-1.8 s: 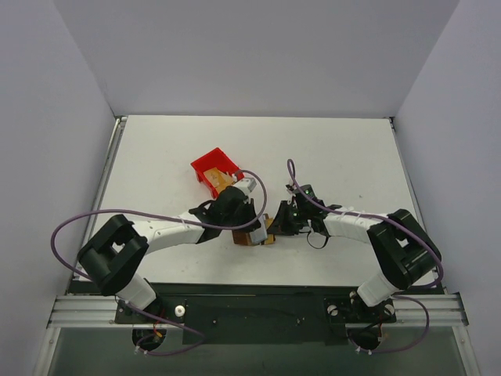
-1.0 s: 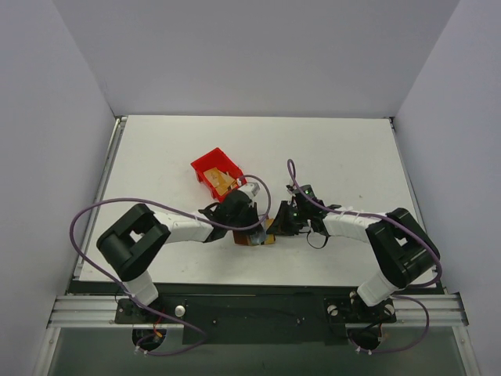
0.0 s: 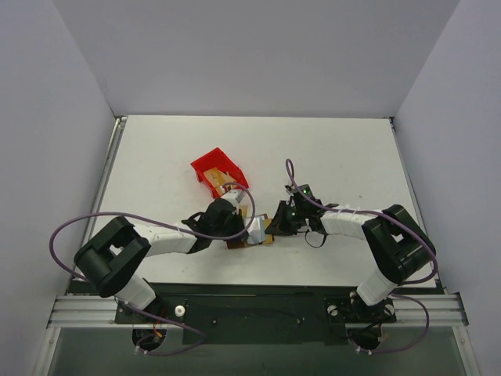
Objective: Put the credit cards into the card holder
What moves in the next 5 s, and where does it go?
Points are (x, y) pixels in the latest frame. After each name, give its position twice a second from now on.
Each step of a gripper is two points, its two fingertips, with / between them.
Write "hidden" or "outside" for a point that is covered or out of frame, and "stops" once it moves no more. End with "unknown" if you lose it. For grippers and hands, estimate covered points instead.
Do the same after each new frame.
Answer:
gold card with black stripe: (266, 231) (266, 231) (278, 225) (274, 226) (266, 231) (258, 232) (251, 233) (246, 234) (242, 236) (244, 233) (250, 225)
robot's left gripper: (247, 234)/(247, 234) (244, 236)/(244, 236) (244, 235)/(245, 235) (244, 235)/(245, 235) (244, 235)/(245, 235) (244, 235)/(245, 236) (240, 233)/(240, 233) (236, 228)/(237, 228) (234, 229)/(234, 229) (231, 237)/(232, 237) (232, 236)/(232, 236)
robot's right gripper: (267, 232)/(267, 232) (267, 232)/(267, 232) (281, 224)/(281, 224) (271, 225)/(271, 225) (263, 232)/(263, 232) (253, 232)/(253, 232) (249, 234)/(249, 234) (243, 235)/(243, 235) (240, 238)/(240, 238) (242, 234)/(242, 234) (249, 225)/(249, 225)

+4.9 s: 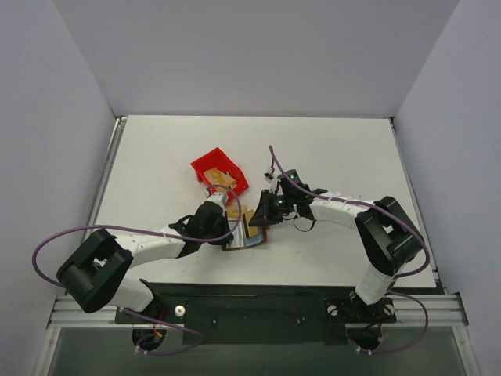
gold card with black stripe: (250, 224) (250, 228) (250, 231) (247, 232) (250, 232) (260, 230) (258, 230) stops
robot's left gripper: (232, 236)/(232, 236) (232, 236)/(232, 236) (229, 237)/(230, 237) (229, 237)/(230, 237) (229, 237)/(230, 237) (229, 237)/(230, 237) (230, 237)/(230, 237) (230, 236)/(230, 236) (243, 221)/(243, 221) (246, 229)/(246, 229) (243, 232)/(244, 232)
robot's right gripper: (249, 224)/(249, 224) (248, 230)/(248, 230) (249, 232)/(249, 232) (247, 233)/(247, 233) (247, 234)/(247, 234) (261, 229)/(261, 229) (258, 231)/(258, 231) stops

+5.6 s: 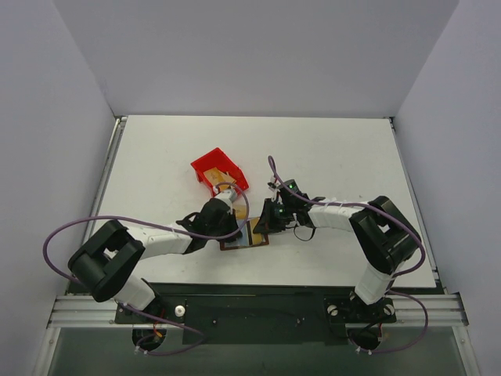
robot's right gripper: (254, 232)/(254, 232) (259, 226)/(259, 226) (263, 229)/(263, 229) (262, 232)/(262, 232) (262, 230)/(262, 230) (263, 227)/(263, 227) (258, 225)/(258, 225) (260, 229)/(260, 229) (260, 229)/(260, 229) (257, 229)/(257, 229) (254, 230)/(254, 230)

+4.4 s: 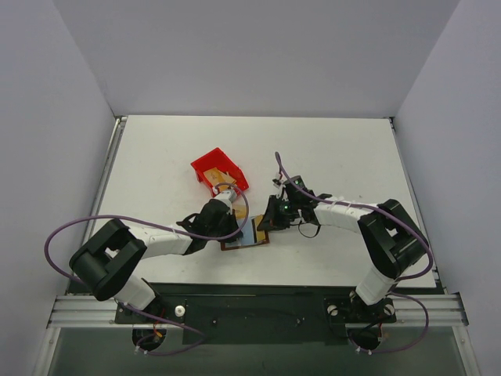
gold card with black stripe: (258, 228) (255, 228) (254, 229) (253, 231) (250, 231) (245, 230) (241, 230) (240, 233) (240, 234) (243, 231) (244, 230)
robot's left gripper: (241, 234)/(242, 234) (241, 234)/(242, 234) (239, 236)/(240, 236) (241, 232)/(241, 232) (240, 222)/(240, 222) (238, 220)/(238, 220) (234, 221)/(235, 221) (226, 227)/(226, 227) (224, 231)/(225, 231) stops
robot's right gripper: (258, 229)/(258, 229) (254, 229)/(254, 229) (253, 231)/(253, 231) (250, 233)/(250, 233) (248, 232)/(248, 232) (244, 232)/(244, 232) (239, 230)/(239, 230) (239, 235)/(239, 235) (239, 235)/(239, 235) (243, 230)/(243, 230) (243, 230)/(243, 230)

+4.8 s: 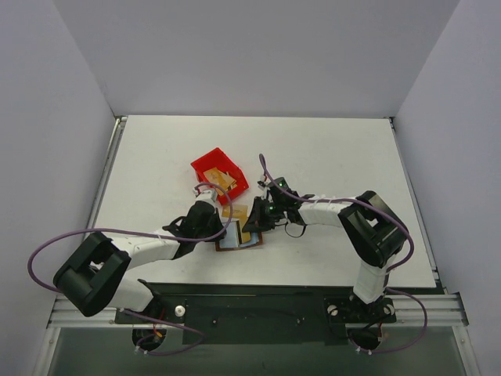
gold card with black stripe: (244, 230) (243, 231) (242, 232) (239, 233) (239, 233) (239, 234) (239, 234) (238, 235) stops
robot's right gripper: (243, 230)/(243, 230) (242, 231)/(242, 231) (241, 232)/(241, 232) (239, 233)/(239, 233) (239, 233)/(239, 233) (240, 234)/(240, 234) (240, 235)/(240, 235) (238, 236)/(238, 236) (236, 236)/(236, 236) (236, 238)/(236, 238) (238, 240)/(238, 240)

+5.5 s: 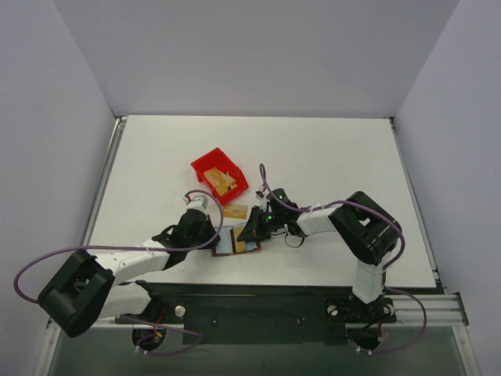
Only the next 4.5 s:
robot's left gripper: (218, 238)/(219, 238) (218, 237)/(219, 237) (218, 237)/(218, 237) (218, 237)/(218, 237) (218, 237)/(219, 237) (218, 237)/(219, 237) (214, 237)/(216, 237) (204, 241)/(215, 239) (207, 245)/(211, 244) (211, 243)/(212, 243)

